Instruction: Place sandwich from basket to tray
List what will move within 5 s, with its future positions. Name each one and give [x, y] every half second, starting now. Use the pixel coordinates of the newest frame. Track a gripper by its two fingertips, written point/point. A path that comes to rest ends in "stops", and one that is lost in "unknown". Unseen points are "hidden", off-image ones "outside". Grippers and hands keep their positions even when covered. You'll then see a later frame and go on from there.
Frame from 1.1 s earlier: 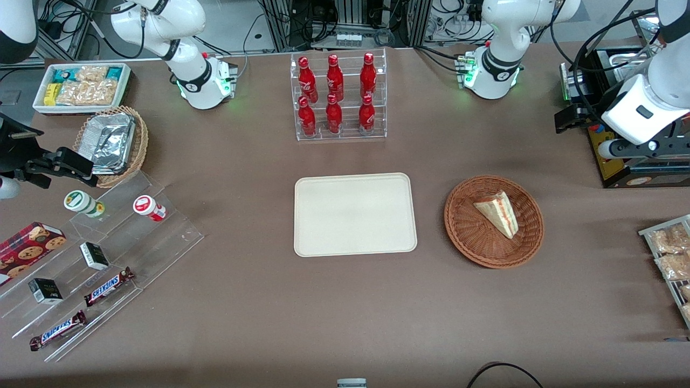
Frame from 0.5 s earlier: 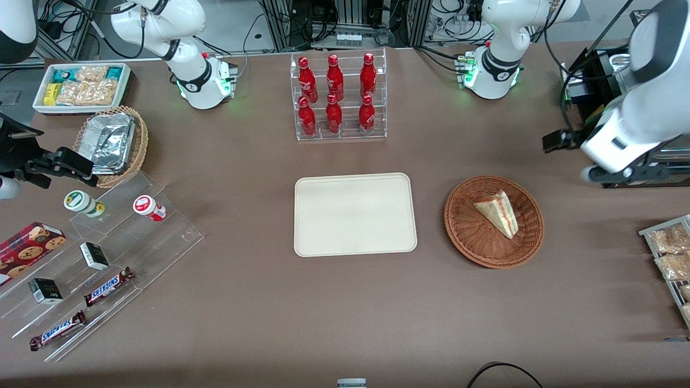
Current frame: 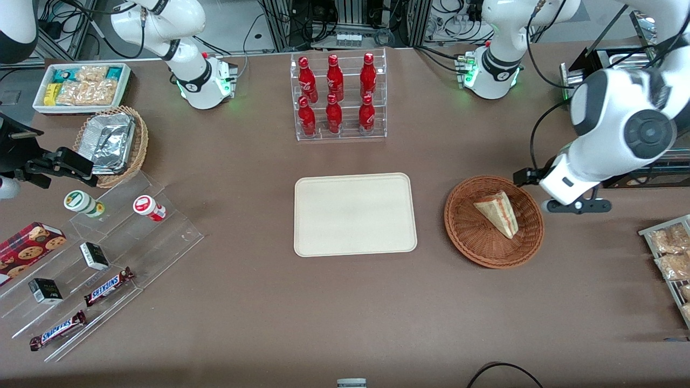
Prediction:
wrapped triangular sandwich: [497, 213] [497, 213] [497, 213] [496, 213] [494, 212] [492, 211] [452, 216] [401, 220] [363, 217] [351, 214] [351, 214]
gripper: [519, 183]/[555, 183] [501, 200]/[531, 193] [499, 209]/[520, 189] [492, 214]/[510, 193] [487, 210]/[500, 195] [493, 200]/[499, 194] [450, 198]/[455, 196] [395, 205]/[400, 204] [354, 201]/[358, 200] [346, 200]/[356, 198] [336, 198]/[365, 190]

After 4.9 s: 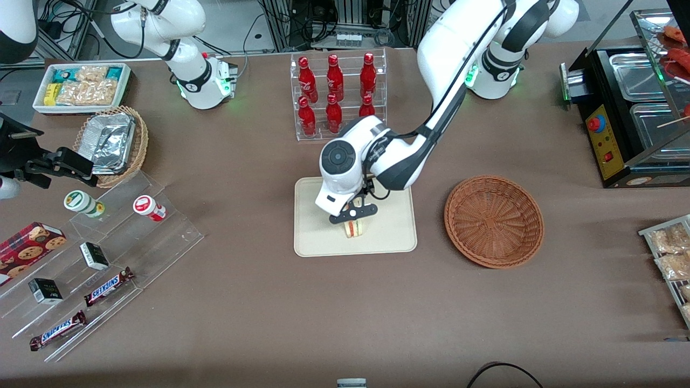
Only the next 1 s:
gripper: [338, 202]/[362, 195] [349, 192]/[381, 183] [410, 195]/[445, 186]

